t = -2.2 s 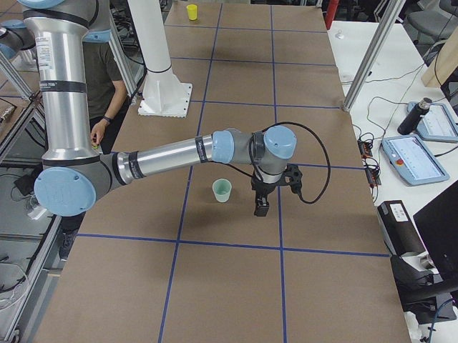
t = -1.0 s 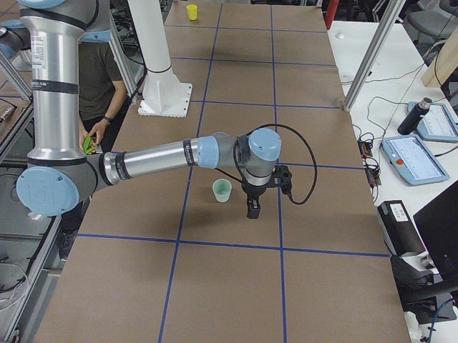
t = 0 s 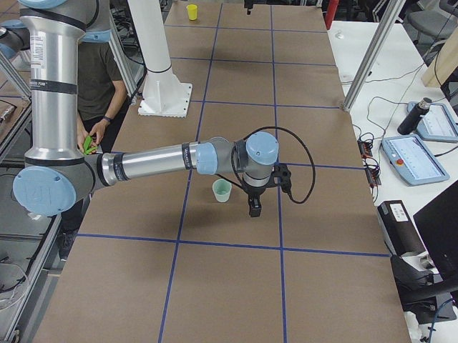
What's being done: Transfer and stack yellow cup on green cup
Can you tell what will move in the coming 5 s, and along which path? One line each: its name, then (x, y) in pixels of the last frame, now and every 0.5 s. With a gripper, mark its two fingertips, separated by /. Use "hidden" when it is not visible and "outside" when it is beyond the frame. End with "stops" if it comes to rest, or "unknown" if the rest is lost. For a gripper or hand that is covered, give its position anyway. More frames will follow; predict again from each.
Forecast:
robot's left gripper: (244, 10)/(247, 16) (240, 10)/(247, 17) (232, 13)/(242, 20) (219, 11)/(231, 15) (208, 11)/(219, 12) (200, 17)/(210, 18) (197, 16)/(207, 16) (194, 17)/(204, 16) (190, 16)/(200, 15) stops

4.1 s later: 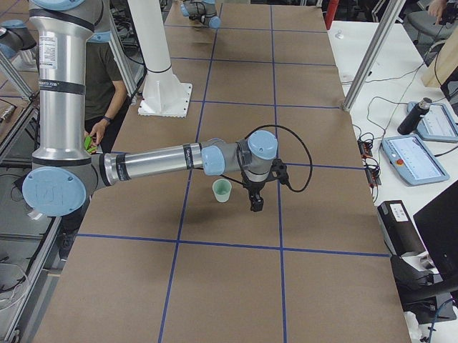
yellow cup: hidden hidden hidden hidden hidden hidden hidden hidden (243, 15) (261, 30) (279, 46)
robot's left gripper: (189, 16)/(200, 15) (189, 16)/(199, 14) (187, 16)/(197, 14) (187, 14)/(195, 12) (187, 5)/(195, 4) outside outside outside/(232, 4) (241, 15)/(247, 20) (261, 23)/(266, 28) (280, 43)/(283, 48)
robot's right gripper: (246, 188)/(253, 208) (246, 187)/(253, 208) (246, 186)/(253, 206) (246, 185)/(253, 206) (246, 184)/(254, 205) (249, 182)/(257, 203) (249, 181)/(257, 202) (249, 182)/(256, 203) (249, 185)/(256, 205) (251, 185)/(257, 206) (258, 173)/(264, 193)

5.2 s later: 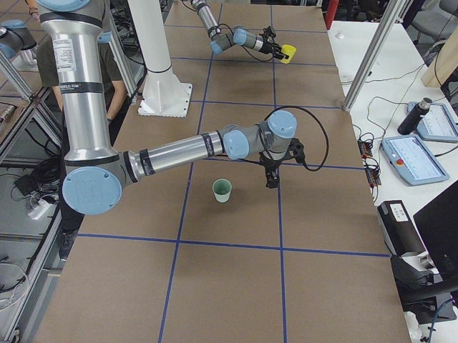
yellow cup: (287, 54) (277, 68) (266, 82) (256, 97) (255, 96) (254, 96) stops
robot's left gripper: (285, 53)/(287, 59) (278, 76)/(275, 82) (267, 91)/(261, 96) (259, 94)/(250, 99) (256, 93)/(247, 97) (257, 92)/(247, 97) stops
robot's right gripper: (262, 164)/(269, 184) (271, 129)/(275, 147) (269, 102)/(272, 119) (270, 94)/(273, 109) (268, 90)/(271, 105) (265, 87)/(268, 102) (261, 88)/(263, 102) (258, 90)/(259, 101) (257, 92)/(258, 98) (257, 93)/(257, 95) (257, 93)/(257, 94)

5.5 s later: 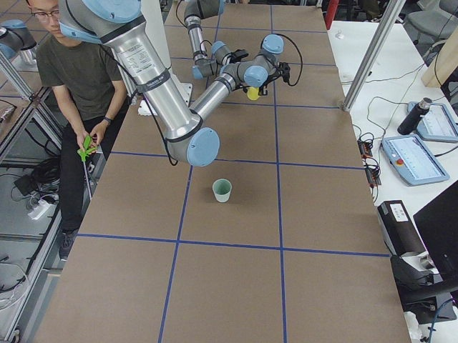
yellow cup: (253, 91) (261, 97) (261, 116) (256, 145) (249, 165) (241, 175) (235, 180) (231, 181) (227, 182) (223, 185) (222, 189)
robot's left gripper: (260, 85)/(247, 91) (260, 84)/(247, 89) (267, 80)/(256, 86) (287, 81)/(282, 88) (295, 71)/(295, 79) (293, 55)/(293, 64) (286, 42)/(284, 48) (277, 38)/(275, 44) (274, 36)/(271, 41) (271, 34)/(268, 39) (265, 24)/(262, 30)
robot's right gripper: (260, 93)/(260, 95) (269, 101)/(269, 102) (271, 124)/(271, 125) (262, 148)/(262, 149) (245, 174)/(245, 175) (236, 183)/(236, 184) (233, 184)/(233, 185) (226, 184)/(226, 185) (226, 186)/(226, 187) (225, 185)/(225, 190) (235, 176)/(235, 195)

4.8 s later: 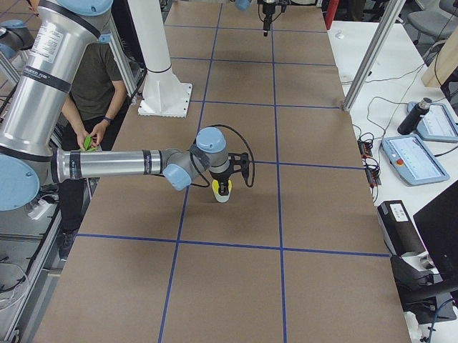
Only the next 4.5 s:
robot's left gripper: (266, 29)/(263, 34) (267, 15)/(263, 20) (268, 1)/(265, 7) stops
robot's right gripper: (229, 179)/(229, 193) (253, 170)/(253, 190) (268, 173)/(270, 193) (278, 183)/(279, 205) (276, 191)/(278, 213) (270, 193)/(273, 215) stops

